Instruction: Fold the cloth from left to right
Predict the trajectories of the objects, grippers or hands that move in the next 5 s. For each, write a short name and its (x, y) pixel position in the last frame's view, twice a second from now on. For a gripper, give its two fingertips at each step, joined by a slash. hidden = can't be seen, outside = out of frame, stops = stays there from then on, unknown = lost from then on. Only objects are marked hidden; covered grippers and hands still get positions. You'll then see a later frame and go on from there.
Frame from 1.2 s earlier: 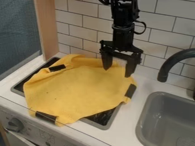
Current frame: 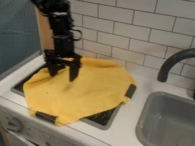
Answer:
yellow cloth with black tabs: (77, 88) (77, 88) (77, 88) (77, 88) (77, 88) (77, 88) (77, 88) (78, 88) (87, 93) (88, 94) (88, 94)
black robot gripper: (52, 76)/(71, 81) (46, 70)/(64, 75) (40, 64)/(57, 69) (40, 69)/(54, 74) (44, 70)/(51, 73) (47, 71)/(51, 74) (48, 69)/(52, 72) (56, 64)/(60, 66) (83, 72)/(87, 74) (87, 79)/(94, 83) (88, 83)/(98, 89)

